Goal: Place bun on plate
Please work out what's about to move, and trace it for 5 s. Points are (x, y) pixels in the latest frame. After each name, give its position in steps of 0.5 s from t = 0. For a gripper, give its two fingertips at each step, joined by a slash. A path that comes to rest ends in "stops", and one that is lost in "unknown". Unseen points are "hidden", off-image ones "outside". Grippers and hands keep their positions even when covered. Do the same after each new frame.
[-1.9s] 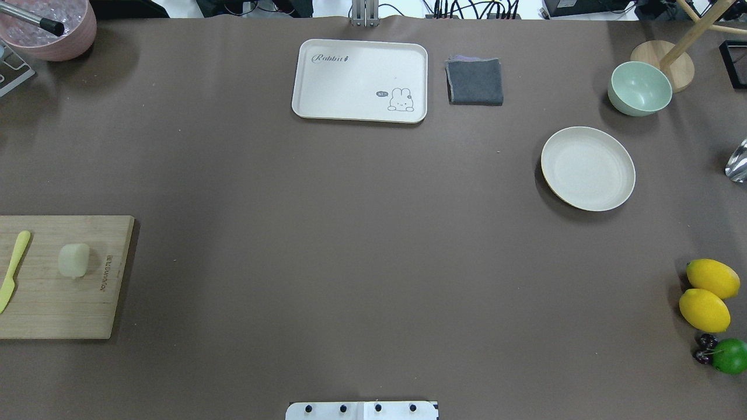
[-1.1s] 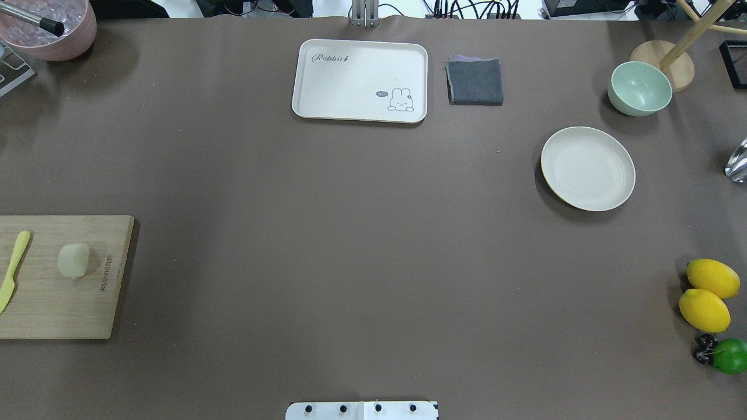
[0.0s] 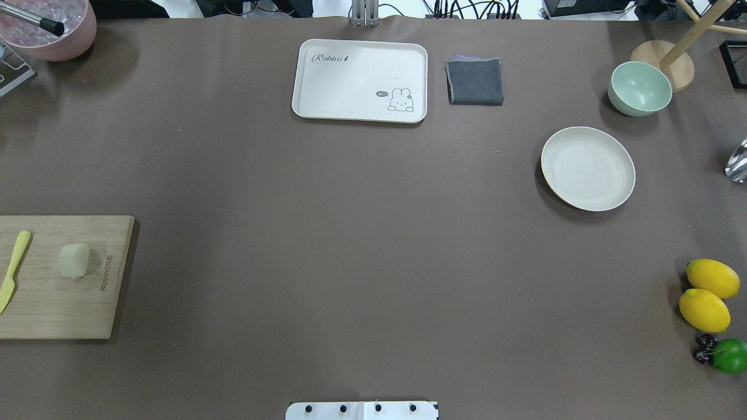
round white plate: (588, 169) (588, 169) (588, 169) (588, 169) (588, 169) (588, 169) (588, 169) (580, 170) (537, 172) (467, 184) (369, 217)
robot's right gripper: outside outside outside outside (697, 169)/(733, 167) (634, 175)/(665, 172) (620, 186)/(650, 182) (614, 182)/(638, 181) (615, 178)/(618, 178) (515, 187)/(517, 188) (403, 230)/(405, 230)

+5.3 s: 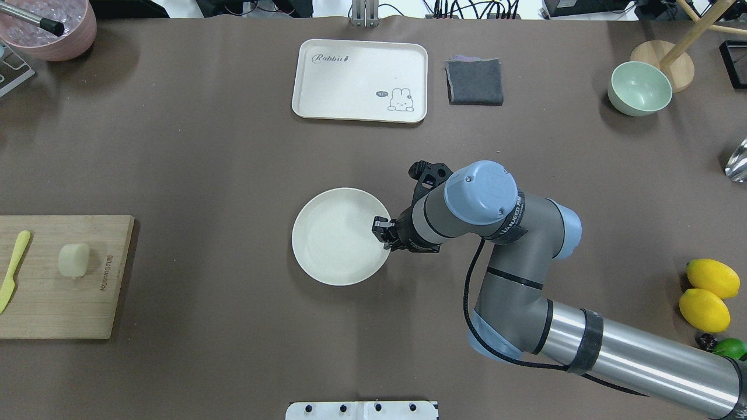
pale bun: (74, 260) (74, 260) (74, 260) (74, 260) (76, 260) (91, 253) (131, 234) (264, 223) (334, 235) (345, 238) (345, 240)
robot's left gripper: outside outside outside/(39, 202) (32, 255)/(73, 252) (52, 267)/(90, 264) (79, 264)/(89, 264) (133, 241)/(137, 241) (262, 223)/(266, 222) (333, 239)/(338, 238) (328, 242)/(349, 240) (315, 241)/(357, 235)
robot's right gripper: (389, 245)/(391, 245) (380, 230)/(412, 241) (453, 187)/(493, 200) (527, 171)/(567, 178) (543, 170)/(583, 176) (547, 169)/(587, 175) (585, 171)/(627, 178) (616, 179)/(657, 183) (624, 181)/(666, 184) stops

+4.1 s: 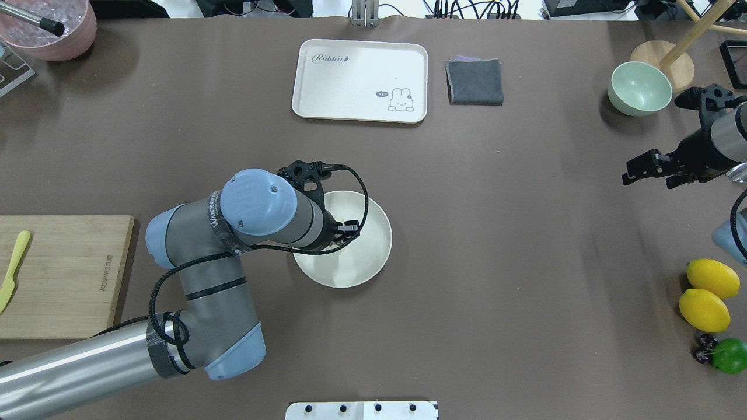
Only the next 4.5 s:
robot's left gripper: (335, 240)/(341, 239) (326, 242)/(350, 239) (315, 239)/(357, 233) (274, 191)/(318, 188) (95, 118)/(142, 131) outside outside outside outside outside
robot's right gripper: (625, 181)/(667, 184) (624, 181)/(666, 184) (625, 180)/(666, 182) (663, 161)/(705, 162) outside outside stops

